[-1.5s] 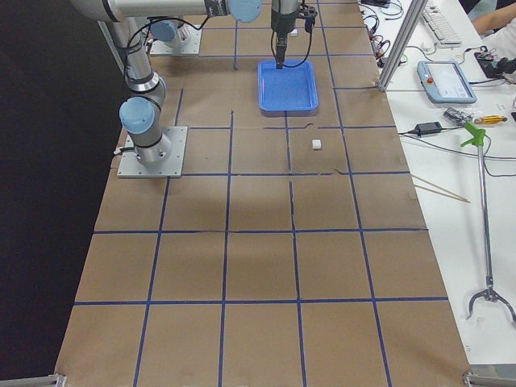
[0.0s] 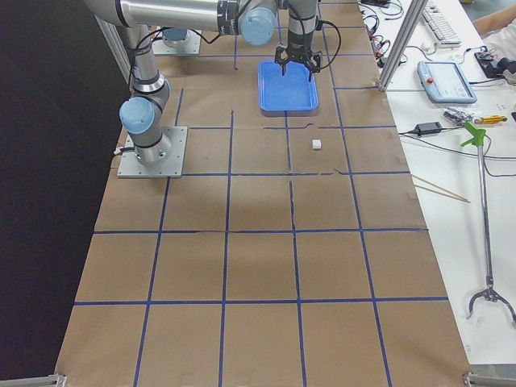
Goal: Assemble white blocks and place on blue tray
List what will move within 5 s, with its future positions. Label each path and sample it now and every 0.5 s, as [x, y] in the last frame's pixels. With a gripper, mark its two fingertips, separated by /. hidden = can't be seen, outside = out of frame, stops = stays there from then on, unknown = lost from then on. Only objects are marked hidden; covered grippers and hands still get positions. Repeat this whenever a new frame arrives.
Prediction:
small white block: hidden hidden [295, 31] [297, 28] [291, 47] [285, 66] [281, 76] [280, 79] [280, 81] [280, 81] hidden
robot's left gripper: [298, 21]/[299, 30] [293, 29]/[294, 38] [293, 33]/[294, 37] [297, 29]/[297, 32] [295, 51]/[292, 55] [286, 69]/[280, 71] [284, 77]/[278, 78] [284, 79]/[277, 79] [286, 79]/[273, 80] [292, 64]/[274, 68] [285, 24]/[273, 33]
robot's right gripper: [285, 76]/[309, 82] [298, 106]/[324, 104] [309, 123]/[332, 121] [309, 132]/[330, 131] [310, 140]/[330, 140] [307, 146]/[327, 146] [308, 146]/[323, 146] [315, 146]/[323, 146] [318, 145]/[326, 145] [320, 132]/[328, 132] [304, 118]/[313, 117]

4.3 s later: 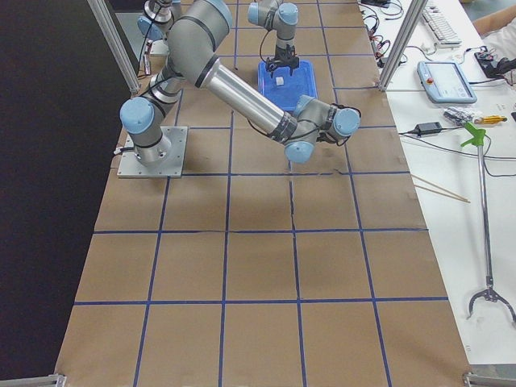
robot's left gripper: [291, 72]/[273, 75] [289, 38]/[274, 45] [278, 7]/[272, 17] outside/[272, 4] outside outside outside outside outside outside outside
robot's right gripper: [321, 137]/[329, 137] [310, 124]/[319, 123] [295, 105]/[303, 105] [290, 91]/[298, 91] [283, 87]/[290, 87] [280, 89]/[287, 89] stops

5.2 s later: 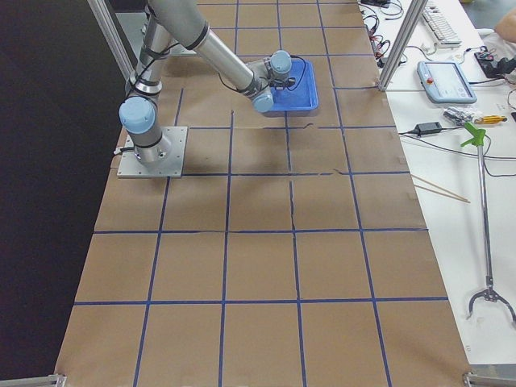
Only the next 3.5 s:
robot's right gripper: [276, 87]/[283, 88] [275, 87]/[284, 87] [274, 87]/[286, 87] [278, 78]/[296, 83] [286, 70]/[301, 82] [282, 60]/[287, 76] [272, 51]/[273, 67] [273, 51]/[273, 67]

